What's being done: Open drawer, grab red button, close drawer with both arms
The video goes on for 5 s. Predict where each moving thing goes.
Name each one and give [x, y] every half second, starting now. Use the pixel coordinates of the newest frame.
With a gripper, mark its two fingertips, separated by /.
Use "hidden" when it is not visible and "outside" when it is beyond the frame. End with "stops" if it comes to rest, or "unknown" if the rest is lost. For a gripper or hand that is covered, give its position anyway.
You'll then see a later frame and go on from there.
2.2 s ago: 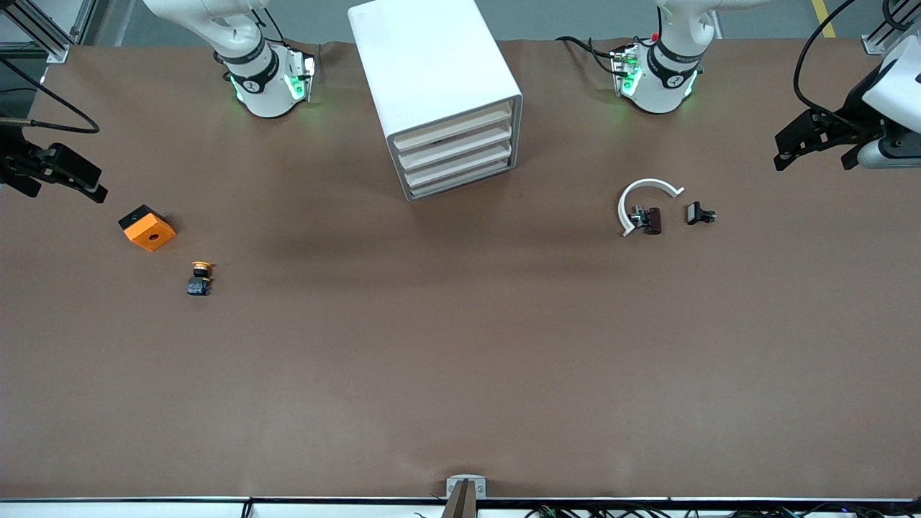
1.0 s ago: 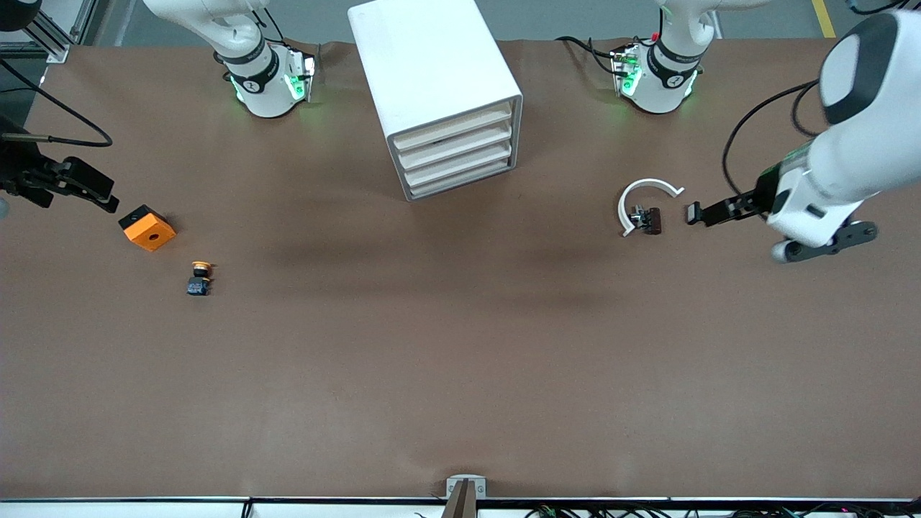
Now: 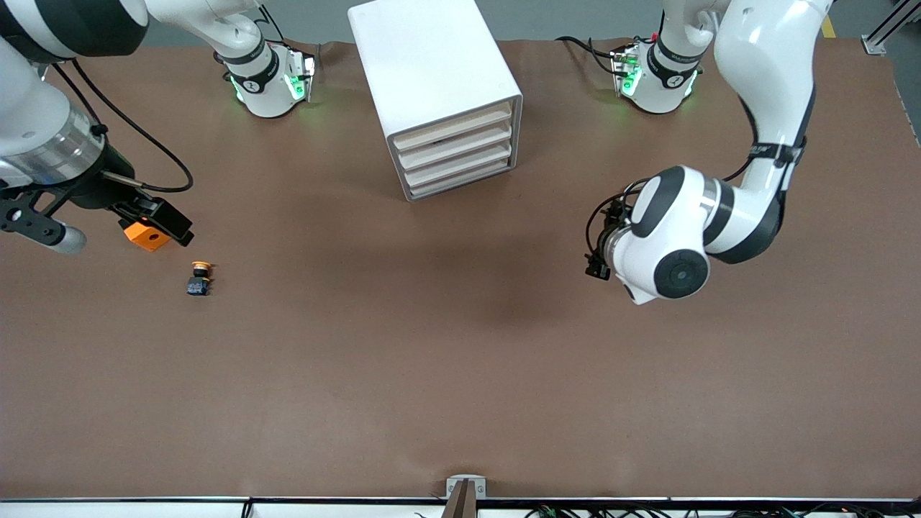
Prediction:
white drawer: [440, 99] [440, 99] [440, 99] [440, 99] [440, 99] [440, 99] [440, 99] [440, 99] [440, 99] [445, 113] [456, 143]
robot's left gripper: [588, 254]/[602, 214] [555, 248]/[562, 207] [554, 251]/[561, 210] [552, 242]/[560, 202] [517, 220]/[521, 183] [484, 184]/[485, 151] [471, 157]/[472, 131] [462, 149]/[462, 131] [460, 144]/[460, 136] [463, 147]/[463, 143] [477, 174]/[477, 171]
robot's right gripper: [140, 220]/[188, 241] [194, 229]/[241, 252] [247, 210]/[291, 236] [313, 184]/[352, 216] [364, 166]/[398, 199] [375, 166]/[408, 199] [378, 168]/[411, 201] [387, 169]/[421, 201] [390, 167]/[424, 199] [395, 168]/[426, 203] [416, 171]/[444, 205]

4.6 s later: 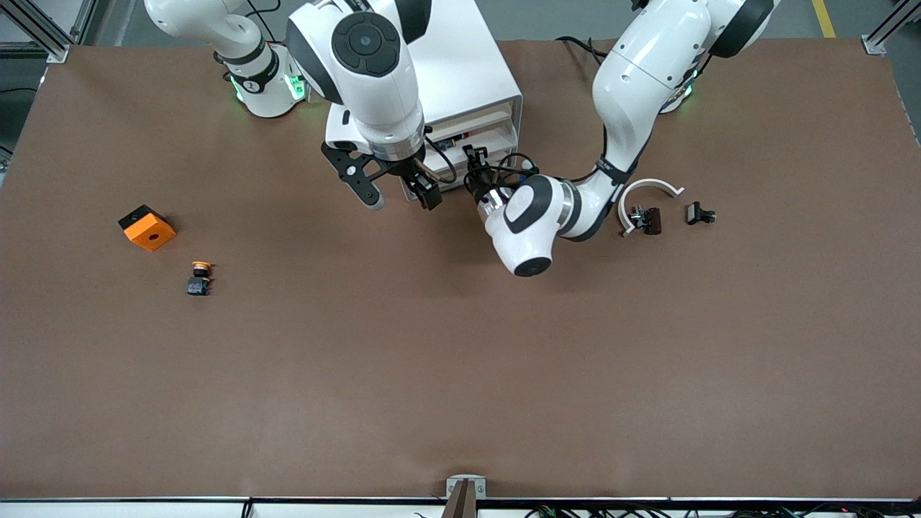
white drawer: [446, 115] [458, 147] [459, 152] stops
red push button: hidden [465, 161] [465, 167] [466, 173] [465, 175] [465, 176] [465, 177] [465, 178] [437, 186] [348, 193] [264, 226]
robot's left gripper: [466, 150]/[465, 147] [478, 177]/[478, 174] [482, 212]/[481, 191] [540, 287]/[535, 247] [605, 316]/[611, 269] [635, 313]/[651, 268] [633, 312]/[650, 266] [634, 312]/[651, 267] [628, 310]/[646, 266] [594, 303]/[621, 265] [531, 282]/[568, 258]
robot's right gripper: [396, 168]/[427, 203] [420, 171]/[448, 205] [440, 171]/[466, 206] [440, 173]/[464, 205] [444, 163]/[470, 194] [443, 164]/[468, 195] [446, 175]/[463, 196] [450, 184]/[461, 198] [422, 188]/[432, 205] [339, 199]/[356, 211] [238, 239]/[259, 245]

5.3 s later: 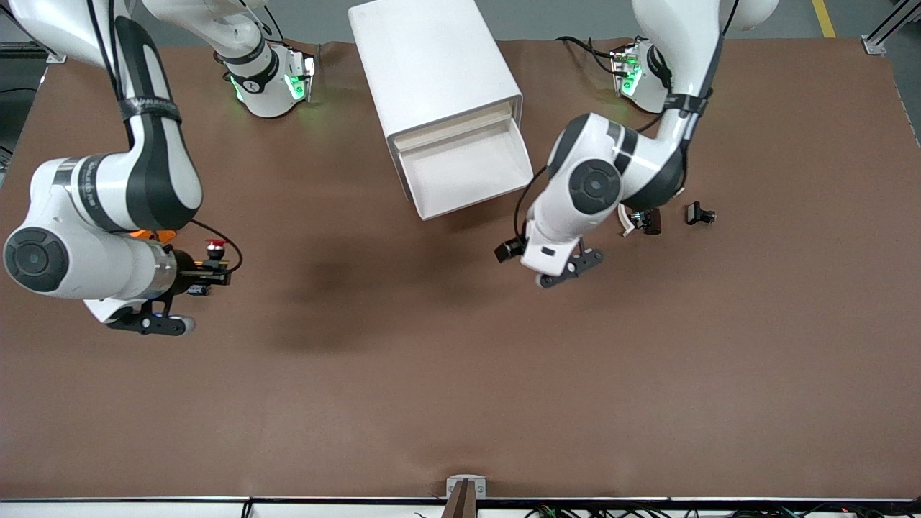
white drawer: [460, 158] [460, 156] [452, 134] [442, 104] stops
red push button: [214, 256] [204, 290] [218, 293] [229, 287] stops
robot's left gripper: [505, 256]/[542, 238] [479, 219]/[516, 207] [459, 194]/[496, 185] [442, 171]/[479, 164] [437, 165]/[473, 158] [457, 213]/[492, 199] [547, 289]/[579, 266] [614, 313]/[647, 287] [664, 313]/[703, 288] [763, 281]/[809, 261] [785, 218]/[840, 207]
robot's right gripper: [206, 276]/[227, 278] [194, 312]/[213, 313] [213, 306]/[230, 307] [221, 301]/[237, 301] [218, 301]/[244, 302] [195, 299]/[235, 300] [159, 271]/[204, 272] [91, 226]/[146, 226] [70, 223]/[127, 223] [57, 222]/[115, 223] [59, 222]/[117, 222]

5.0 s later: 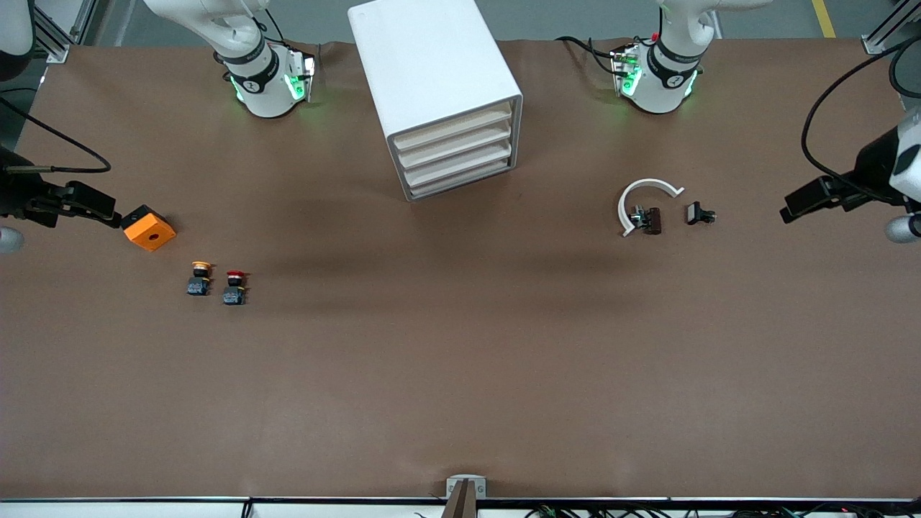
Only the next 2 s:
robot's left gripper: [786, 219]/[840, 207] [767, 174]/[824, 167] [775, 162]/[834, 155] [778, 168]/[838, 161] [776, 172]/[835, 165]
robot's right gripper: [59, 222]/[118, 222] [52, 203]/[111, 203] [45, 199]/[104, 200] stops

